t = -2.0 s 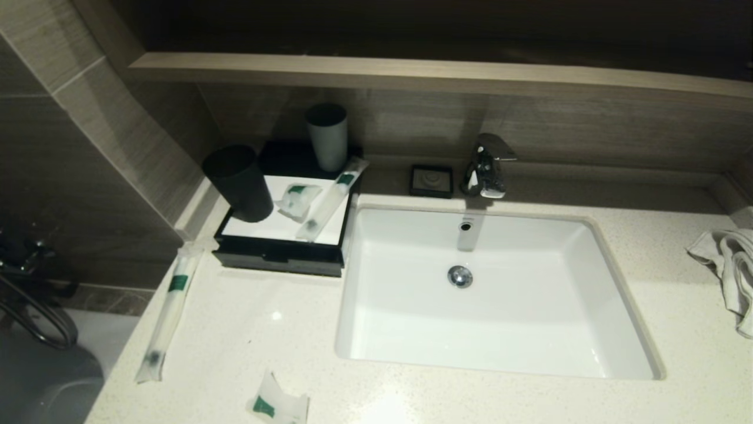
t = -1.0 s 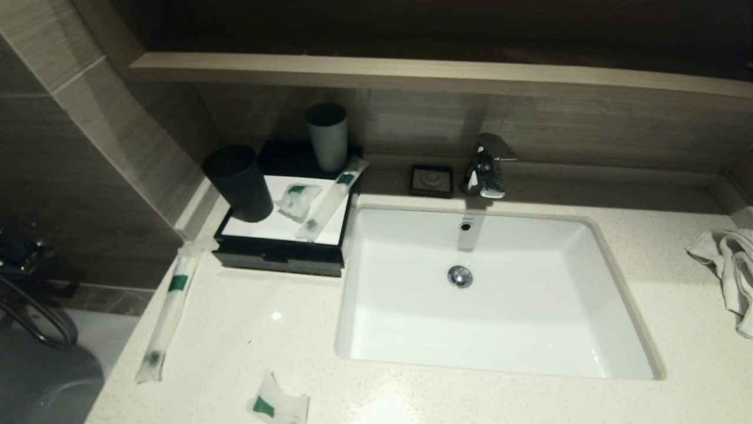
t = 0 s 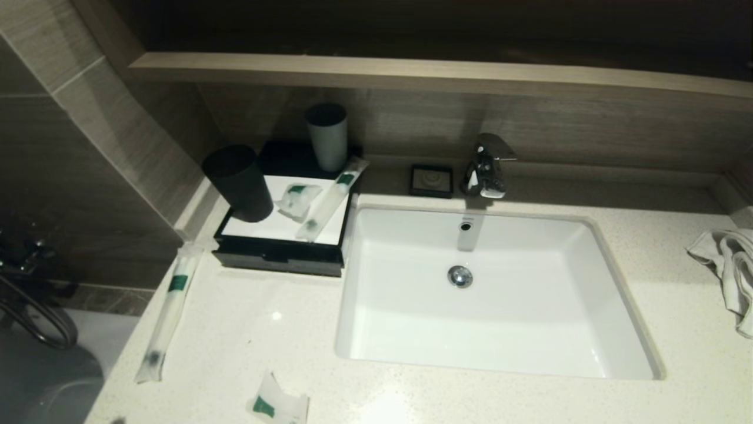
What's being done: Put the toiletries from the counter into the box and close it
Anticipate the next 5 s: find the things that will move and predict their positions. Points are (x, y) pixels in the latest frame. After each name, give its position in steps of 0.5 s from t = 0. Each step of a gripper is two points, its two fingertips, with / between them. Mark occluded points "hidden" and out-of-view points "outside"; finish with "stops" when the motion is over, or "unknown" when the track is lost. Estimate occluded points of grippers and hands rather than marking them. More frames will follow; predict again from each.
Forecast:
robot's left gripper: outside (29, 354)/(31, 354) (105, 319)/(107, 320) (167, 270)/(169, 271) (198, 237)/(200, 237) (212, 228)/(214, 228) (221, 234)/(222, 234) (223, 232)/(225, 232) (218, 230)/(235, 231) (209, 220)/(255, 220) (214, 211)/(269, 210)

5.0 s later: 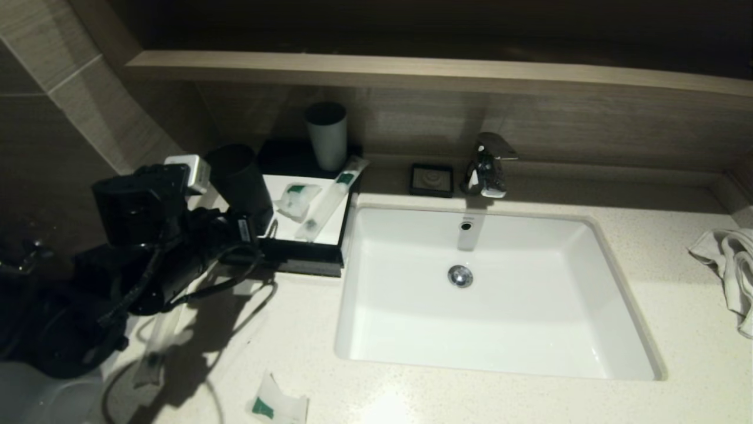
black cup: (240, 183) (240, 183) (240, 183) (240, 183) (239, 182) (241, 182) (241, 180) (230, 172) (213, 169) (190, 131) (168, 73)
robot's left gripper: (214, 211)/(269, 210) (219, 205)/(277, 203) (220, 205)/(279, 202) (220, 205)/(279, 201) (223, 206)/(282, 203) (224, 204)/(282, 203) (234, 203)/(269, 202) (224, 194)/(261, 193) (208, 200)/(247, 199) (183, 168)/(226, 168) (163, 112)/(212, 114)

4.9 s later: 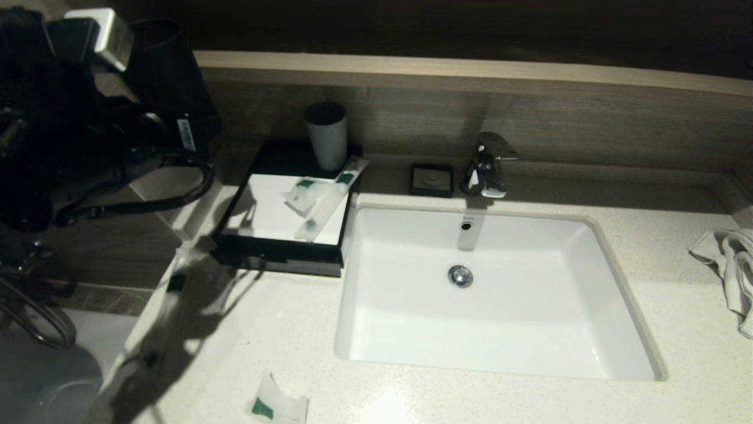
black cup: (168, 75) (167, 54) (165, 34) (164, 17) (178, 60) (191, 103) (207, 137) (227, 148) (244, 155) (254, 150) (261, 145)
robot's left gripper: (165, 120)/(213, 121) (165, 82)/(214, 84) (163, 69)/(213, 70) (166, 70)/(216, 72) (180, 116)/(228, 118) (191, 153)/(236, 154) (195, 179)/(239, 181) (212, 191)/(252, 193) (237, 186)/(274, 186) (250, 177)/(285, 177) (251, 170)/(285, 170)

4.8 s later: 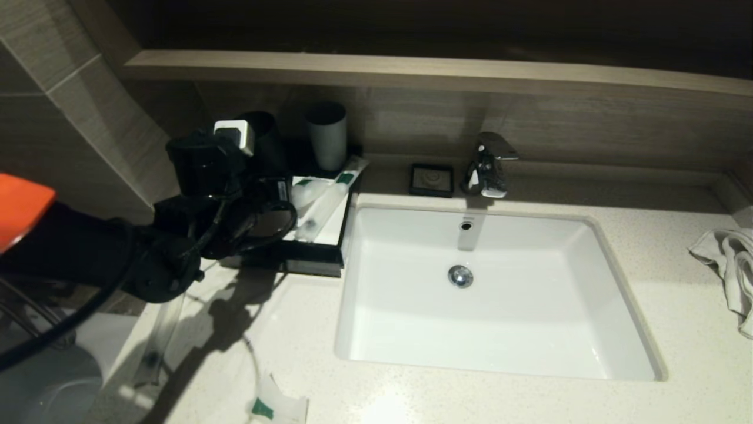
black cup: (260, 147) (262, 141) (264, 135) (266, 129) stops
robot's left gripper: (252, 174)/(286, 174) (250, 162)/(284, 162) (251, 158)/(284, 158) (254, 154)/(286, 154) (256, 151)/(287, 151) (258, 150)/(289, 150) (260, 147)/(291, 146) (262, 145)/(293, 145) (264, 148)/(294, 148) (263, 148)/(293, 148) (259, 145)/(289, 144)

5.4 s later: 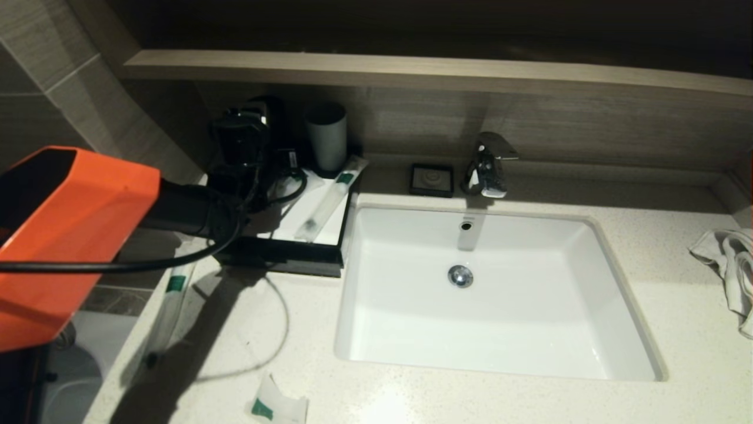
robot's left gripper: (256, 145)/(293, 144) (251, 146)/(297, 144) (241, 147)/(293, 146) (233, 155)/(289, 154) (217, 163)/(280, 163) (192, 181)/(234, 181) (197, 198)/(199, 198) (209, 243)/(211, 243) (228, 271)/(229, 271) (243, 277)/(244, 277) (257, 274)/(258, 275)

